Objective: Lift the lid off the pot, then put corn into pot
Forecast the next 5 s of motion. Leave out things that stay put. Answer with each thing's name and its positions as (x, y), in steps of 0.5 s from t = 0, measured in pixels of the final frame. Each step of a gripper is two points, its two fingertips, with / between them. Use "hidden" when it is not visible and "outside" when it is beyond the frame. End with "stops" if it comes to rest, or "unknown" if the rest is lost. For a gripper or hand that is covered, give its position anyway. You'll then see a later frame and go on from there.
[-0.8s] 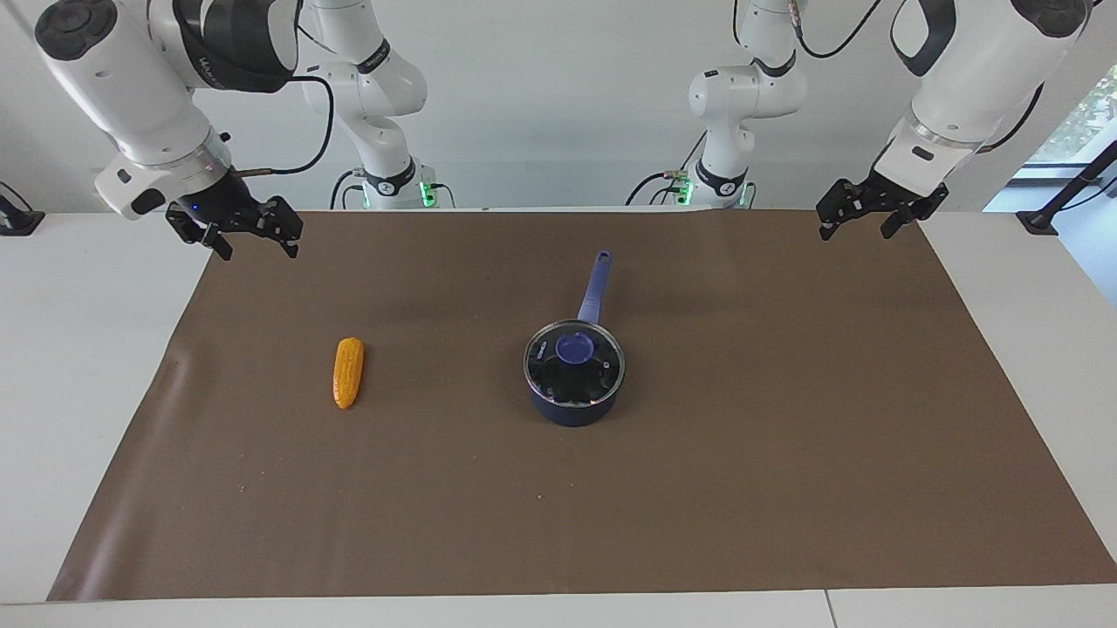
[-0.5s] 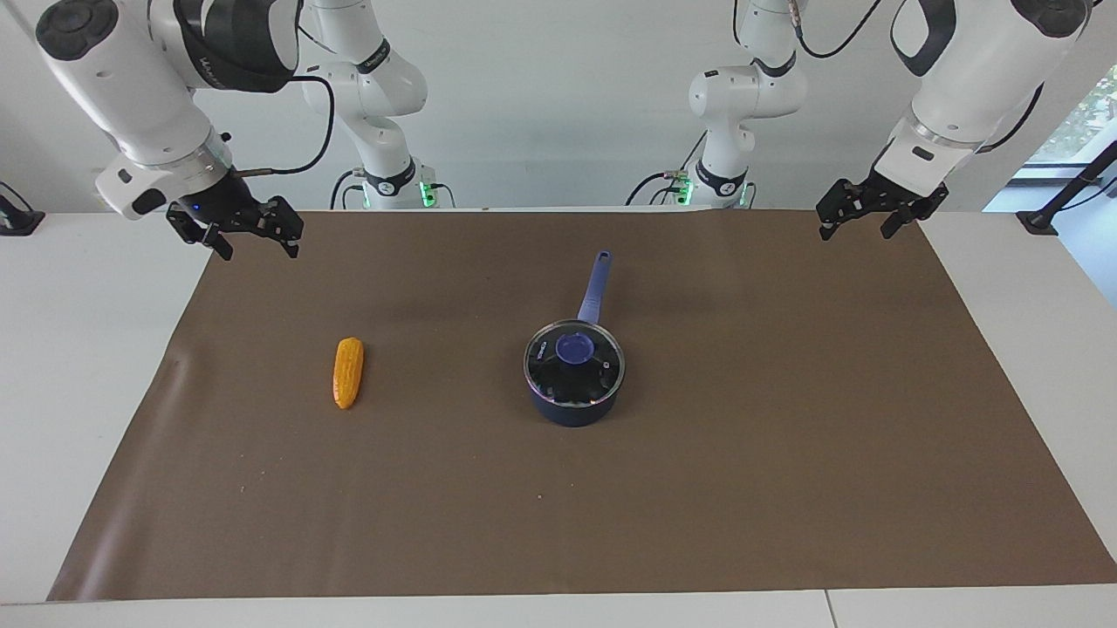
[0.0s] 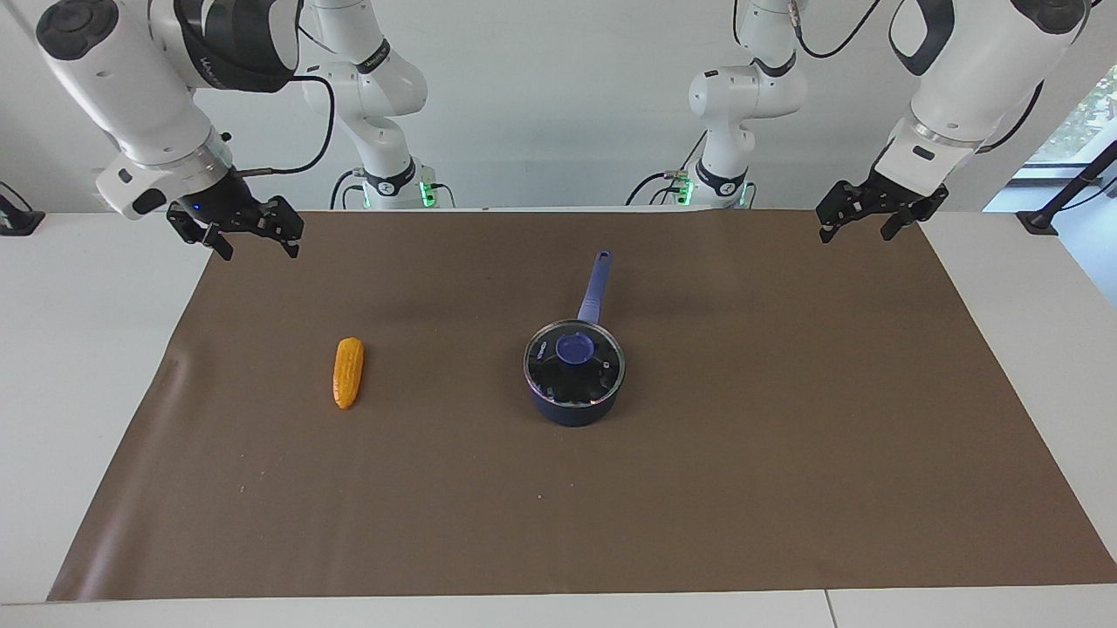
yellow corn cob: (347, 372) (347, 372) (347, 372) (347, 372) (347, 372) (347, 372) (346, 362) (363, 355) (387, 354) (521, 362) (568, 371)
glass lid with blue knob: (574, 363) (574, 363) (574, 363) (574, 363) (574, 363) (574, 363) (574, 363) (573, 361) (627, 334) (767, 341) (841, 348)
robot's left gripper: (827, 237)/(884, 235) (698, 271)/(752, 268) (561, 344)/(613, 338) (560, 356)/(612, 351) (554, 358)/(606, 353) (549, 355)/(600, 351) (554, 357)/(592, 354) (555, 356)/(590, 353) (591, 321)/(629, 316) (754, 334)/(792, 330) (840, 341)/(876, 342)
robot's right gripper: (231, 255)/(292, 253) (228, 265)/(290, 263) (293, 342)/(346, 339) (321, 366)/(369, 364) (330, 368)/(366, 366) (340, 366)/(360, 365) (343, 342)/(366, 340) (355, 342)/(377, 340) (368, 342)/(391, 340) (510, 350)/(532, 350) (559, 364)/(580, 364)

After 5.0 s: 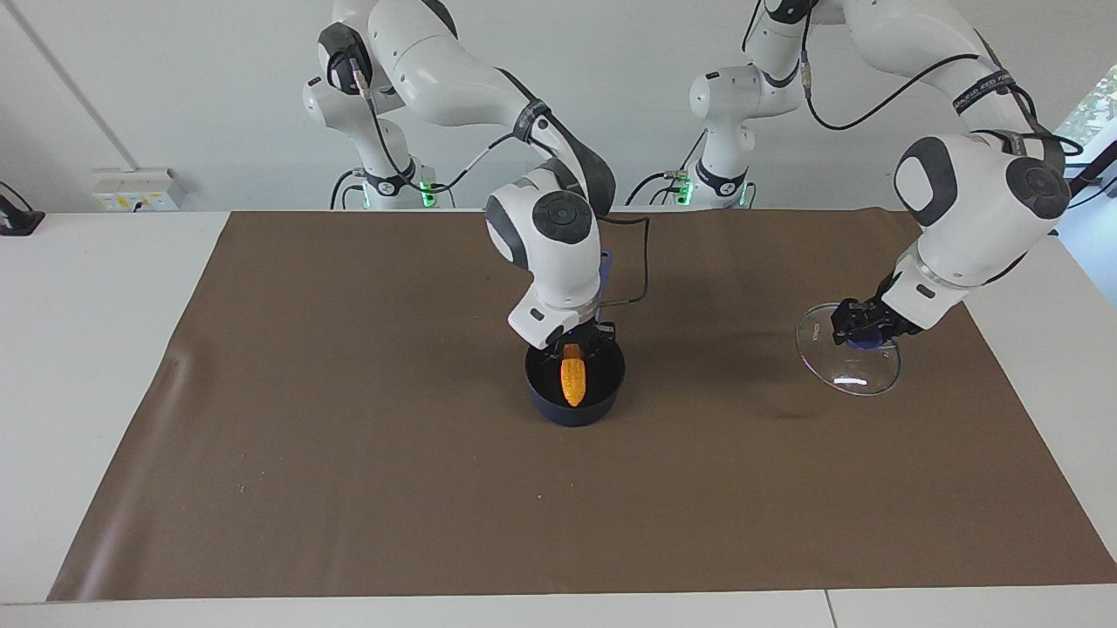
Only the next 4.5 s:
robot's left gripper: (840, 342)/(875, 344) (828, 352)/(861, 355) (826, 351)/(859, 355) (822, 354)/(854, 357) (825, 352)/(872, 357) (854, 321)/(907, 323) (852, 244)/(908, 245) (830, 237)/(888, 237) (822, 238)/(877, 238) unknown
robot's right gripper: (558, 365)/(579, 364) (527, 365)/(574, 365) (344, 306)/(407, 310) (260, 254)/(325, 255) (243, 249)/(306, 251) (232, 253)/(294, 254) (223, 252)/(285, 254) stops

